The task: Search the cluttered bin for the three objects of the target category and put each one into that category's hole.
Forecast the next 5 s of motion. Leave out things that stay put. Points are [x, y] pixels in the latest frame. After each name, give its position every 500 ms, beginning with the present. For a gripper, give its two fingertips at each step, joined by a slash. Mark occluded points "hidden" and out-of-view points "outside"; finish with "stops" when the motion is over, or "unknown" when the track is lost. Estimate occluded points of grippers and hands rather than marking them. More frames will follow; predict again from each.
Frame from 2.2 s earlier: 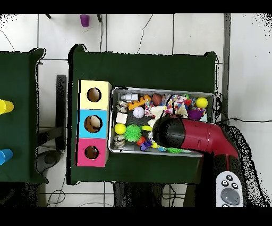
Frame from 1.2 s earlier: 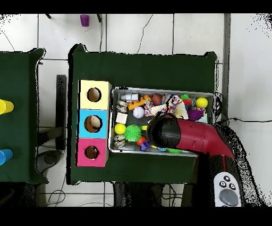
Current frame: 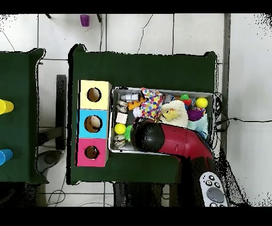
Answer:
gripper: [145, 122]/[153, 125] [145, 120]/[153, 123] [148, 111]/[157, 114] [154, 107]/[162, 110] [157, 105]/[166, 108] [160, 102]/[169, 105] [162, 101]/[171, 104] [164, 102]/[173, 104] [167, 102]/[176, 105] [167, 100]/[175, 103] [165, 102]/[173, 105]

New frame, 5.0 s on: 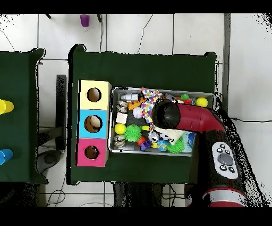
gripper: [164, 103]/[172, 106] [161, 112]/[169, 114] [162, 112]/[170, 115] [163, 117]/[171, 120] [163, 119]/[171, 122] [164, 117]/[172, 120] [166, 117]/[174, 120] [166, 119]/[174, 122] [167, 119]/[175, 121] [168, 113]/[176, 115] [172, 113]/[173, 113]

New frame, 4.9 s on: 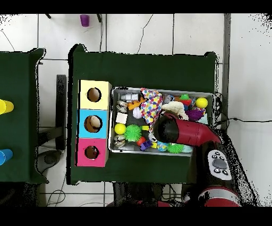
gripper: [169, 112]/[176, 114] [172, 114]/[172, 114] [172, 113]/[172, 113] [170, 128]/[170, 128] [169, 131]/[169, 131] [158, 134]/[158, 134] [144, 140]/[144, 140] [134, 144]/[134, 144] [127, 144]/[127, 144] [113, 144]/[113, 144] [101, 145]/[101, 145]

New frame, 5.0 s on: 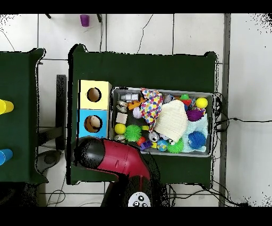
gripper: [100, 145]/[100, 145] [102, 142]/[102, 142] [102, 143]/[102, 143] [99, 146]/[99, 146] [99, 151]/[99, 151] [101, 151]/[101, 151] [101, 151]/[101, 151] [101, 151]/[101, 151] [94, 148]/[102, 151] [95, 148]/[102, 151] [97, 152]/[105, 156]

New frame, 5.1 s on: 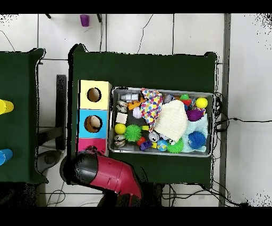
gripper: [97, 155]/[105, 159] [105, 148]/[113, 152] [128, 134]/[136, 139] [145, 127]/[153, 132] [154, 122]/[162, 127] [159, 123]/[167, 127] [163, 124]/[171, 129] [167, 127]/[175, 131] [170, 127]/[178, 131] [172, 124]/[180, 126] [172, 123]/[180, 126]

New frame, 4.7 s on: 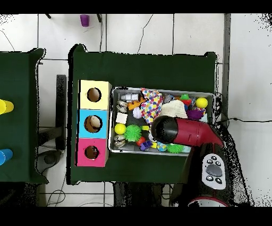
polka-dot cloth: [151, 106] [151, 106] [151, 106] [152, 107] [152, 107] [151, 107] [142, 107] [127, 108] [123, 110] [121, 110] [120, 109]
cream knitted cloth: [172, 120] [172, 120] [172, 120] [173, 119] [173, 118] [171, 118] [162, 118] [146, 121] [136, 122] [133, 122] [132, 122]
gripper: [172, 123]/[180, 126] [172, 124]/[180, 126] [174, 122]/[182, 125] [175, 120]/[182, 122] [179, 120]/[179, 120] [176, 120]/[176, 120] [162, 121]/[162, 121] [143, 122]/[143, 122] [129, 125]/[129, 125] [121, 122]/[128, 125] [119, 120]/[126, 123]

